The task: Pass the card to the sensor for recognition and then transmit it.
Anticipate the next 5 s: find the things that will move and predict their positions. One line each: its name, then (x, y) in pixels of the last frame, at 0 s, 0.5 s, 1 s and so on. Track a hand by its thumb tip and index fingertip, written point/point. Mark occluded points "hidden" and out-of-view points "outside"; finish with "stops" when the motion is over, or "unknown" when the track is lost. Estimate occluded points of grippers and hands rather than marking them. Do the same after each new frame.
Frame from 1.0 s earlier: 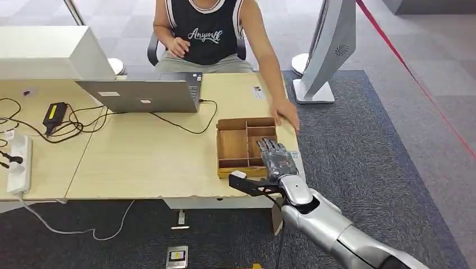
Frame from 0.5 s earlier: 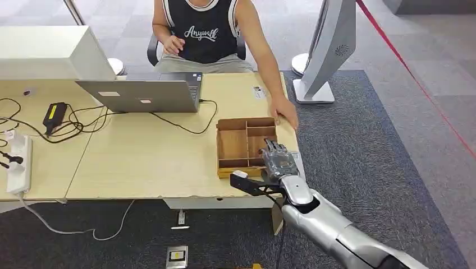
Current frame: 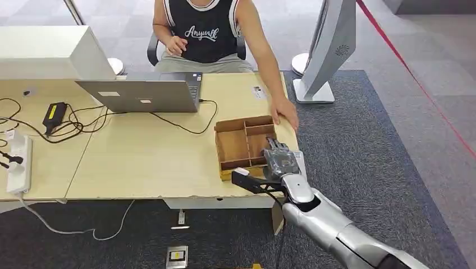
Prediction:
robot hand: (264, 154)/(267, 137) (266, 154)/(265, 138) (268, 154)/(264, 138) (271, 153)/(267, 137) (274, 152)/(270, 136) (275, 151)/(271, 135) (269, 151)/(264, 134) (266, 150)/(260, 134) stops

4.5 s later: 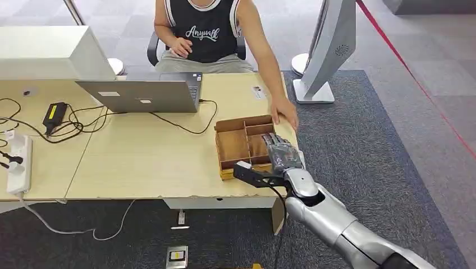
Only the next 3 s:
small card: hidden hidden hidden (263, 147) (255, 125) (248, 103) (244, 90)
robot hand: (267, 151)/(263, 136) (266, 153)/(265, 140) (265, 155)/(266, 144) (261, 146)/(264, 136) (254, 122)/(256, 112) (247, 98)/(248, 87) (242, 84)/(243, 72)
human hand on the left: (192, 43)/(191, 51) (192, 43)/(192, 51) (192, 43)/(192, 51) (193, 46)/(193, 54) (194, 52)/(192, 60) (196, 59)/(192, 66) (196, 63)/(192, 70)
human hand on the right: (277, 123)/(295, 129) (277, 122)/(295, 129) (277, 122)/(295, 129) (272, 116)/(289, 122) (259, 101)/(272, 107) (246, 86)/(256, 92) (238, 77)/(246, 82)

